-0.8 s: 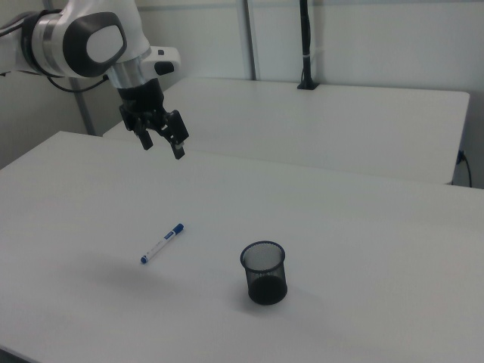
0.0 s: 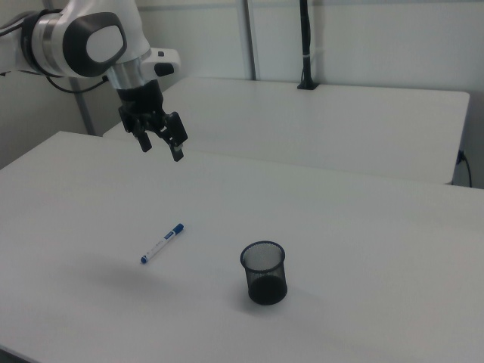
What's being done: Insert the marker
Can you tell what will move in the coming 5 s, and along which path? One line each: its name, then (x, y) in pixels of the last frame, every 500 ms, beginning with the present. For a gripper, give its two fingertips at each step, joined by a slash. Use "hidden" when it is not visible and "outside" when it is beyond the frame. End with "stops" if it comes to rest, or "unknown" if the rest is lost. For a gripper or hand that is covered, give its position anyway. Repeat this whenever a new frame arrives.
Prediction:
blue and white marker: (163, 244) (163, 244) (163, 244) (163, 244) (163, 244) (162, 243) (162, 243) (162, 240) (168, 211) (200, 202) (232, 194)
gripper: (179, 158)/(150, 150) (182, 159)/(148, 156) (181, 175)/(147, 172) (188, 184)/(157, 181) (190, 199)/(163, 195) (188, 222)/(167, 217) (189, 230)/(174, 227) (182, 227)/(178, 226) (191, 197)/(186, 196) (212, 176)/(207, 175) (248, 166)/(243, 164)

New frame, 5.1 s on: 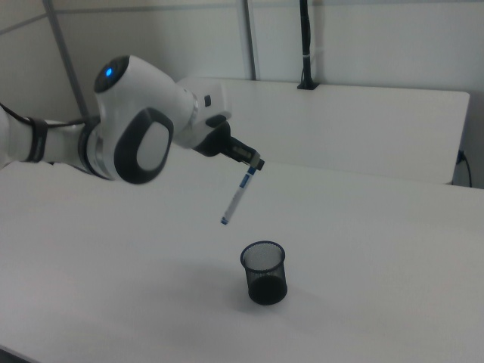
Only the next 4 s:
blue and white marker: (240, 191) (265, 208) (269, 227) (270, 245) (270, 260) (265, 265) (262, 268) stops
gripper: (260, 164)/(254, 162) (281, 175)/(275, 174) (286, 199)/(279, 198) (285, 221)/(278, 220) (289, 224)/(275, 221) (295, 211)/(273, 205) (279, 185)/(251, 173) (216, 153)/(192, 141) (175, 154)/(151, 142)

